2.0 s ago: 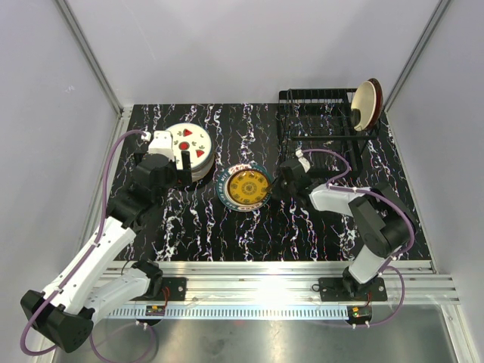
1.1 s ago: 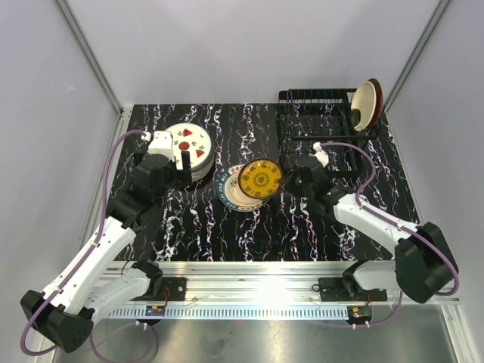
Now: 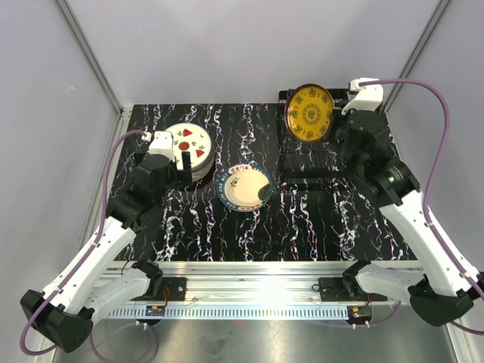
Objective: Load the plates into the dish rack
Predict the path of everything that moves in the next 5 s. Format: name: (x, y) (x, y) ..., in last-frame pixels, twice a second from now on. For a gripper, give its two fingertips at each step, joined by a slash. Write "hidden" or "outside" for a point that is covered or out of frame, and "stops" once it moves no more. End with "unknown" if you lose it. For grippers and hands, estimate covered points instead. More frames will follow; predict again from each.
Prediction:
yellow patterned plate: (310, 113) (341, 95) (349, 96) hidden hidden hidden hidden hidden hidden hidden (357, 105)
right gripper: (331, 113)/(335, 118) (348, 86)/(353, 89) (344, 80)/(350, 82) (337, 84)/(344, 86) (337, 88)/(344, 90) (338, 93)/(345, 94) (338, 94)/(346, 95) (339, 94)/(347, 95) (341, 93)/(350, 93) (341, 91)/(356, 89) (338, 89)/(360, 83)

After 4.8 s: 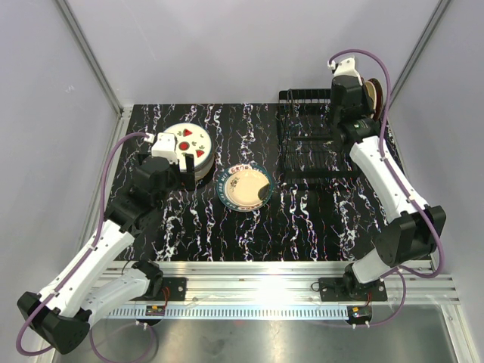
right gripper: (340, 89)/(361, 84) (334, 88)/(358, 82) (333, 88)/(358, 82) (332, 88)/(358, 82) (330, 90)/(355, 84) (325, 92)/(350, 88) (321, 94)/(345, 92) (324, 95)/(346, 93) (327, 96)/(349, 94) stops

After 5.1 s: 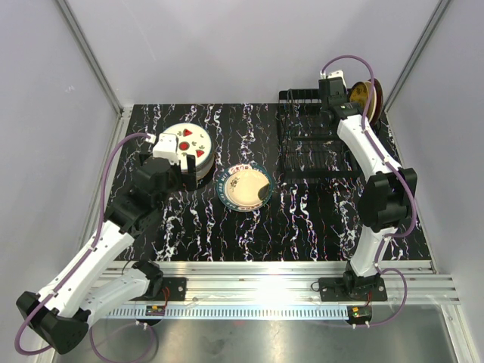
left gripper: (144, 154)/(191, 155) (142, 155)/(190, 156) (141, 156)/(189, 156) (140, 156)/(188, 156) (140, 156)/(188, 156) (139, 156)/(188, 156) (139, 156)/(187, 156) (138, 156)/(187, 155) (134, 157)/(183, 153) (127, 159)/(177, 152) (131, 158)/(180, 153)
right gripper: (327, 97)/(349, 95) (327, 97)/(348, 95) (325, 95)/(346, 93) (325, 91)/(349, 87) (325, 91)/(349, 87) (325, 91)/(348, 88) (328, 82)/(352, 81) (334, 67)/(362, 68) (325, 102)/(322, 131) (291, 176)/(287, 201) (279, 182)/(277, 198)

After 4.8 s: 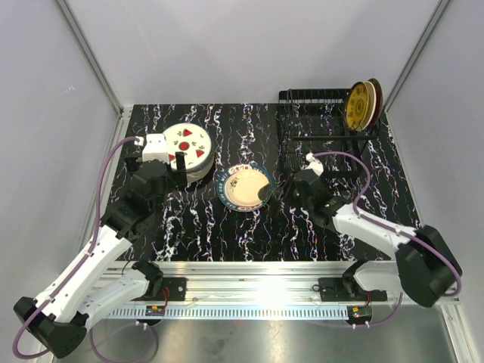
cream plate with floral sprig: (247, 188) (247, 188) (247, 188) (248, 188) (252, 190) (256, 191) (260, 189) (261, 186) (253, 187) (246, 190) (247, 193)
left gripper: (130, 158)/(180, 153) (132, 157)/(181, 153) (134, 157)/(183, 153) (136, 157)/(184, 153) (137, 157)/(185, 154) (138, 157)/(186, 154) (138, 157)/(186, 154) (139, 156)/(187, 155) (174, 174)/(206, 169) (222, 197)/(230, 189) (227, 192)/(231, 188)
right gripper: (284, 181)/(281, 199) (268, 184)/(268, 197) (260, 186)/(260, 197) (262, 187)/(263, 197) (266, 189)/(268, 198) (271, 190)/(272, 199) (276, 186)/(277, 194) (280, 182)/(280, 190) (274, 181)/(277, 189) (267, 183)/(271, 189) (265, 185)/(269, 194)

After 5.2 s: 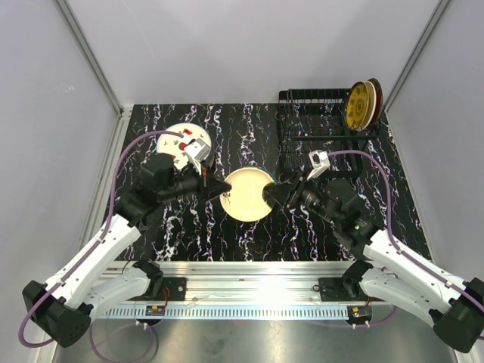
cream plate with floral sprig: (247, 194) (262, 174) (280, 147) (309, 117) (340, 93) hidden hidden hidden hidden hidden hidden
left gripper: (229, 189)/(231, 186) (202, 176)/(218, 178) (166, 159)/(201, 166) (143, 151)/(190, 159) (143, 155)/(190, 159) (145, 154)/(192, 159) (147, 154)/(194, 158) stops
right gripper: (264, 188)/(268, 197) (278, 169)/(282, 178) (296, 145)/(299, 155) (319, 113)/(323, 120) (335, 84)/(342, 86) (327, 86)/(335, 87) (331, 86)/(340, 87) (335, 86)/(343, 88) stops

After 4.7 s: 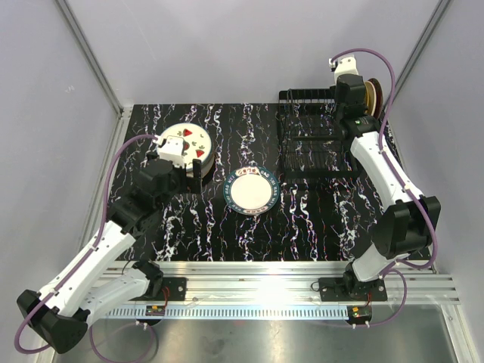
white plate with teal lettered rim: (251, 191) (251, 191) (251, 191) (251, 191) (251, 191) (251, 191) (251, 191) (251, 191) (248, 189) (257, 170) (267, 149)
left gripper: (150, 154)/(197, 160) (151, 154)/(197, 160) (151, 154)/(197, 160) (150, 154)/(197, 160) (142, 154)/(189, 155) (141, 155)/(188, 154) (142, 155)/(189, 154) (142, 155)/(189, 155) (141, 156)/(189, 156) (139, 157)/(187, 156) (136, 158)/(185, 155)
right gripper: (334, 88)/(343, 90) (333, 88)/(349, 89) (338, 82)/(357, 83) (351, 68)/(372, 71) (328, 137)/(322, 162) (308, 178)/(300, 197) (274, 193)/(284, 205) (267, 191)/(279, 204) (265, 194)/(273, 200) (277, 174)/(285, 180) (291, 152)/(298, 158)

